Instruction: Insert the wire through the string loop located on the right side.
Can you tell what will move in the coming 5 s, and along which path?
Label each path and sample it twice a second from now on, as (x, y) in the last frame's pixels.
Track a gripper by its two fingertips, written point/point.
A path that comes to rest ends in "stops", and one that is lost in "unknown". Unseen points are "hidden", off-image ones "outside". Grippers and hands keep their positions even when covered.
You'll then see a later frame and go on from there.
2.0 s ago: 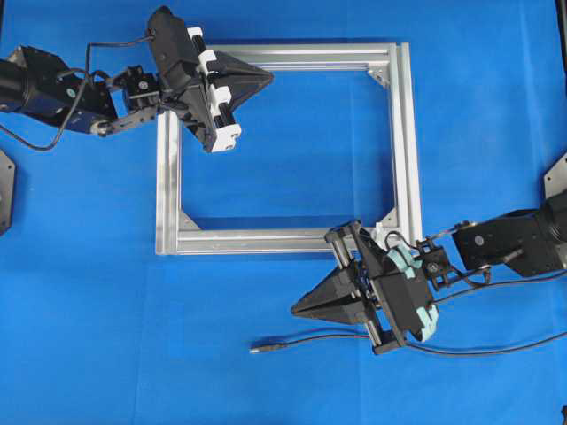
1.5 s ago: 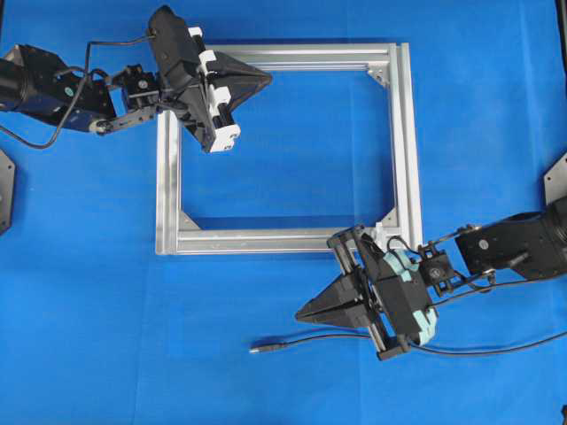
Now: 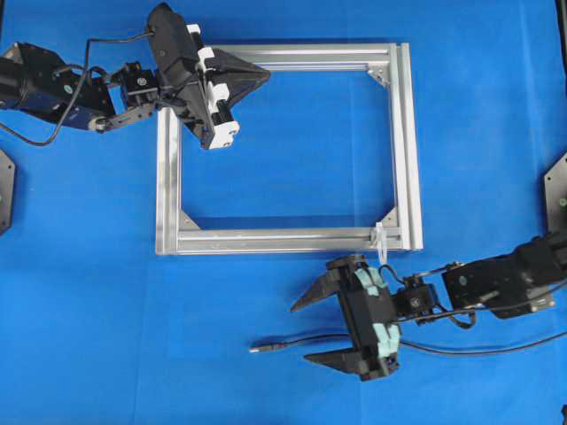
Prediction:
black wire with plug: (406, 345) (406, 345) (406, 337) (406, 336) (406, 337) (407, 337) (407, 337) (407, 337) (407, 337) (418, 330) (464, 303)
right gripper: (291, 311)/(303, 357) (285, 308)/(298, 356) (290, 328)/(291, 336) (288, 330)/(289, 335) (289, 336)/(289, 340) (291, 338)/(291, 342) (291, 338)/(291, 342) (291, 338)/(291, 342) (291, 338)/(291, 342) (315, 329)/(315, 334) (405, 302)/(405, 306)

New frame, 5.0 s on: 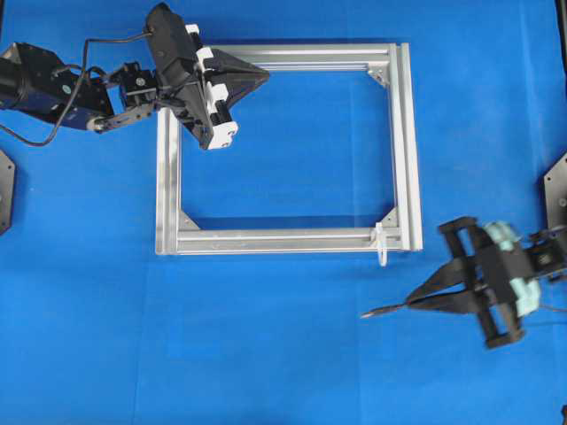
black wire with plug: (464, 303) (478, 286) (481, 260) (478, 241) (478, 241) (478, 241) (478, 241) (477, 241) (467, 244) (460, 247) (457, 248)
right gripper: (406, 302)/(406, 306) (432, 285)/(432, 290) (437, 259)/(437, 263) (432, 239)/(432, 243) (431, 238)/(431, 243) (431, 238)/(431, 243) (431, 238)/(431, 243) (431, 238)/(431, 243) (410, 240)/(410, 245) (395, 242)/(395, 247) (389, 243)/(389, 248)

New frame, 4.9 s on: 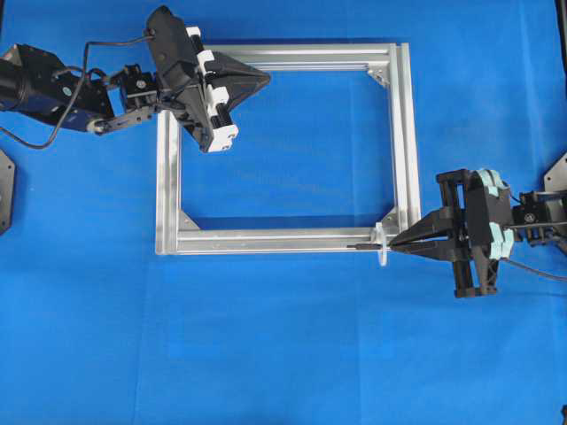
left gripper: (270, 76)/(270, 80) (275, 125)/(275, 129) (275, 230)/(275, 232) (280, 254)/(280, 257) (339, 244)/(339, 248) (363, 230)/(363, 252) (377, 216)/(376, 260) (371, 217)/(371, 266) (368, 220)/(368, 268) (367, 223)/(368, 268) (372, 244)/(372, 249)

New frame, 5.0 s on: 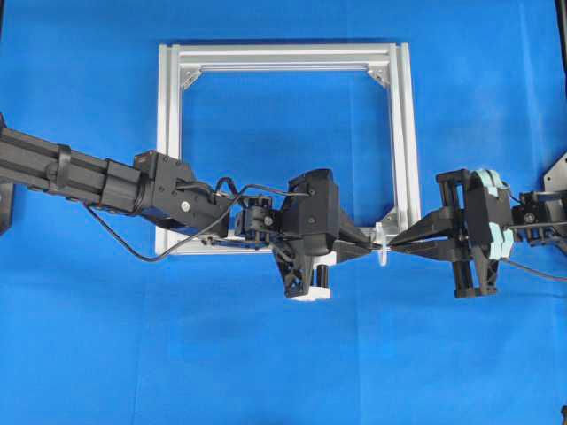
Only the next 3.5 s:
black wire with plug: (457, 248) (457, 248) (439, 256) (412, 259) (371, 256) (347, 253) (355, 250) (363, 247)
left gripper: (372, 243)/(372, 249) (371, 244)/(371, 250) (336, 248)/(336, 253) (283, 247)/(283, 252) (202, 240)/(201, 244) (149, 234)/(148, 241) (153, 227)/(149, 249) (156, 219)/(150, 257)
right gripper: (389, 243)/(389, 248) (387, 224)/(394, 268) (387, 223)/(394, 270) (387, 222)/(394, 271) (388, 223)/(395, 272) stops

